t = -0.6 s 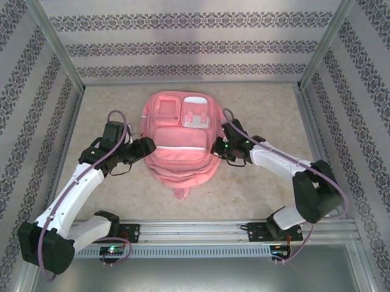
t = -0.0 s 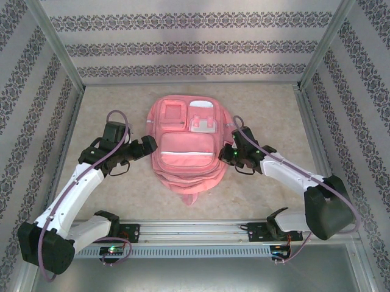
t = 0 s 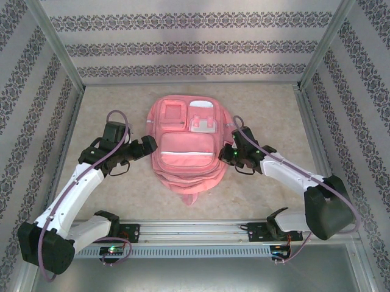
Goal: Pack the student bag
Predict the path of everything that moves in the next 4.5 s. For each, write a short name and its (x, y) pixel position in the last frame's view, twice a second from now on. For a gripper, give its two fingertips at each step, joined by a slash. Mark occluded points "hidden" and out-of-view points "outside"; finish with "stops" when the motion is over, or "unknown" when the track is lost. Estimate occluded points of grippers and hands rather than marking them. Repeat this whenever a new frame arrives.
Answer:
robot's left gripper: (135, 154)/(154, 145) (123, 152)/(144, 144) (108, 140)/(132, 140) (108, 145)/(130, 146) (109, 147)/(130, 146) (111, 143)/(132, 142) (113, 134)/(133, 133) (108, 145)/(129, 143) stops
robot's right gripper: (221, 156)/(221, 156) (215, 154)/(234, 160) (228, 124)/(250, 121) (246, 132)/(269, 129) (255, 143)/(276, 143) (267, 144)/(288, 149) (256, 138)/(276, 140) (257, 135)/(278, 138) (259, 132)/(280, 135) (251, 131)/(272, 131)

